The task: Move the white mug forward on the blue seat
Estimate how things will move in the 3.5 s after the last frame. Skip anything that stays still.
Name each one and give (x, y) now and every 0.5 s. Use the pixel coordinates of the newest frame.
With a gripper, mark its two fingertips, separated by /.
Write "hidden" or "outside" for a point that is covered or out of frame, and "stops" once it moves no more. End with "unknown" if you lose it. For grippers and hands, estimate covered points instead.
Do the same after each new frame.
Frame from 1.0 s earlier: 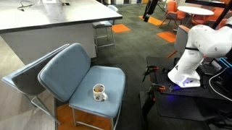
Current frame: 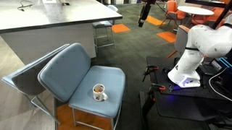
white mug: (99, 93) (99, 93) (99, 93) (99, 93) (99, 93) (99, 93) (100, 92) (103, 89)
gripper: (139, 23)/(140, 26) (126, 49)/(121, 54) (115, 69)/(108, 74) (109, 79)/(101, 83) (106, 82)/(98, 87) (105, 85)/(101, 88) (103, 87)/(102, 88) (106, 84)/(105, 84)

